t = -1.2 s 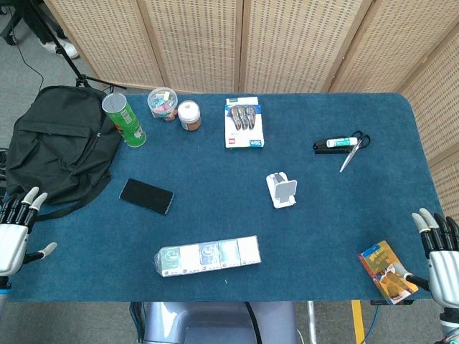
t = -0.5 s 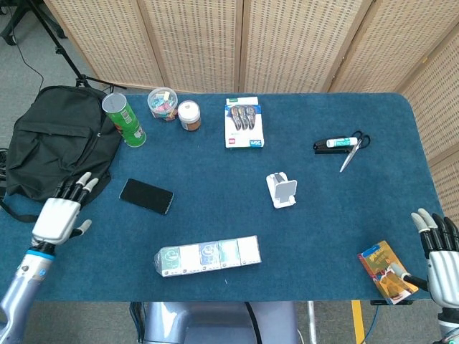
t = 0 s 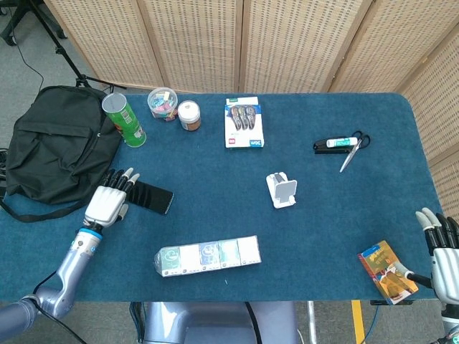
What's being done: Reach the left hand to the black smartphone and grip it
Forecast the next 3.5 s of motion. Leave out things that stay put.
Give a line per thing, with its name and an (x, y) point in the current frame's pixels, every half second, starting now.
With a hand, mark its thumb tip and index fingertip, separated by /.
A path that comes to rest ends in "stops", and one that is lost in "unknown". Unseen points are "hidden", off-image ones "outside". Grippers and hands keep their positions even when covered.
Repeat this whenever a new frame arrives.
black smartphone with blue back: (146, 196) (146, 196) (146, 196) (148, 196) (148, 196) (149, 196) (152, 190) (161, 176)
left hand: (127, 206)/(138, 175) (132, 209)/(145, 178) (135, 204)/(147, 176) (136, 204)/(148, 178) (134, 205)/(145, 178) (135, 203)/(147, 179) (137, 195)/(148, 177) (149, 175)/(159, 142)

